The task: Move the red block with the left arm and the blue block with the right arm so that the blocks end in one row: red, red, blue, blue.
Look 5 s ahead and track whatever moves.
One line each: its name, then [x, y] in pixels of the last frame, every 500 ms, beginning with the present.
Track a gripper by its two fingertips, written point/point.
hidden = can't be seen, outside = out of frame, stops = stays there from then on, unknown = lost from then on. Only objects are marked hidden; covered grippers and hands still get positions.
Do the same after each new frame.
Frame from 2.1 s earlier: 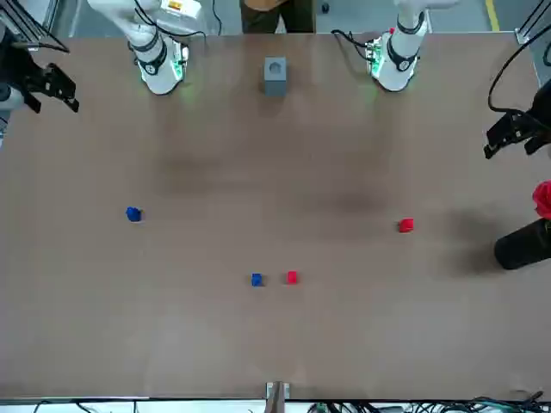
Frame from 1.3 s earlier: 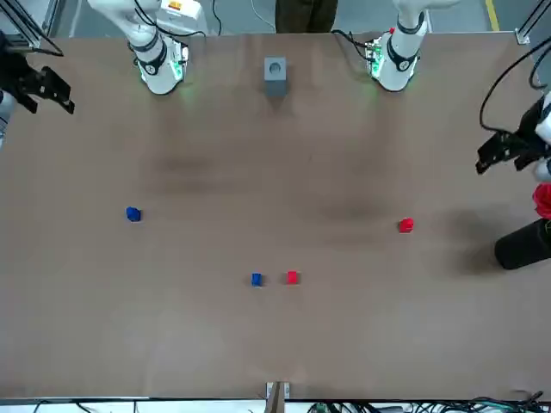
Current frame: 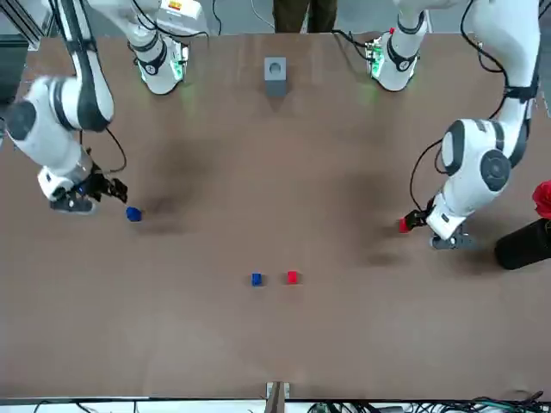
blue block: [133, 214] [133, 214] [133, 214] [133, 214] [133, 214] [134, 215] [136, 217] [142, 223] [155, 232] [167, 242] [177, 253]
red block: [406, 225] [406, 225] [406, 227] [406, 228] [405, 230] [393, 244] [379, 257] [361, 267] [345, 275] [339, 282] [337, 284]
left gripper: [126, 202]/[100, 201] [135, 212]/[113, 214] [137, 214]/[119, 216] [138, 214]/[123, 215] [139, 213]/[127, 215] [139, 214]/[128, 216] [139, 215]/[130, 217] [146, 220]/[136, 224] [158, 228]/[149, 232] [171, 237]/[162, 242] [182, 250]/[172, 253]
right gripper: [406, 230]/[428, 229] [399, 228]/[419, 228] [399, 228]/[415, 228] [401, 227]/[414, 229] [402, 226]/[412, 229] [389, 240]/[399, 243] [375, 253]/[386, 256] [357, 263]/[367, 267] [340, 271]/[351, 274] [334, 278]/[344, 282] [331, 279]/[343, 283]

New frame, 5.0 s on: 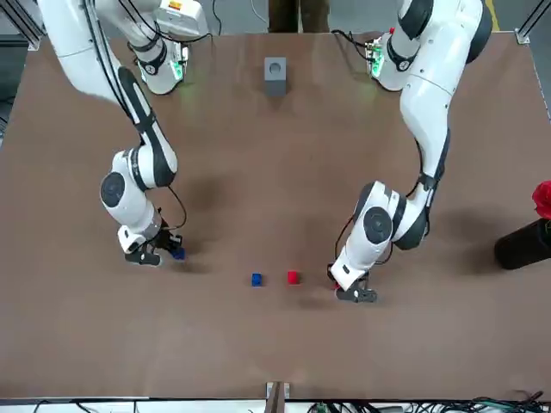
blue block: [177, 253] [189, 261] [201, 268] [210, 272] [214, 273] [216, 275] stops
left gripper: [182, 250]/[172, 253] [194, 258]/[184, 262] [206, 265]/[196, 269] [216, 269]/[206, 273] [221, 270]/[209, 273] [223, 272]/[211, 275] [225, 274]/[213, 277] [227, 276]/[214, 278] [230, 277]/[213, 279] [232, 278]/[212, 280] [196, 265]/[168, 264]
right gripper: [331, 279]/[343, 283] [329, 278]/[339, 281] [326, 277]/[337, 281] [323, 278]/[334, 281] [322, 278]/[333, 281] [321, 278]/[333, 281] [321, 277]/[332, 281] [319, 275]/[333, 280] [318, 273]/[334, 278] [317, 270]/[336, 276] [363, 252]/[392, 254]

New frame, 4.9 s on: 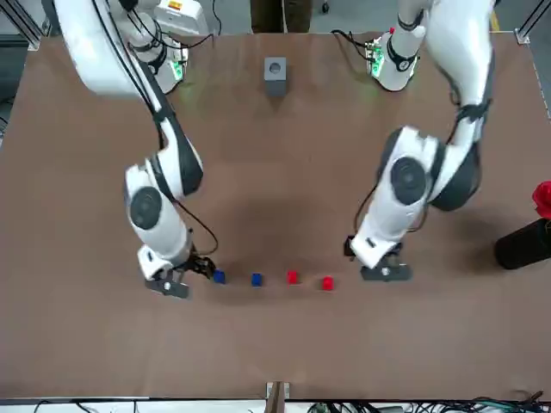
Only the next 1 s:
left gripper: [213, 277]/[186, 277] [132, 217]/[97, 211] [65, 141]/[28, 141]
right gripper: [347, 256]/[375, 260] [427, 235]/[464, 230] [483, 188]/[523, 181]

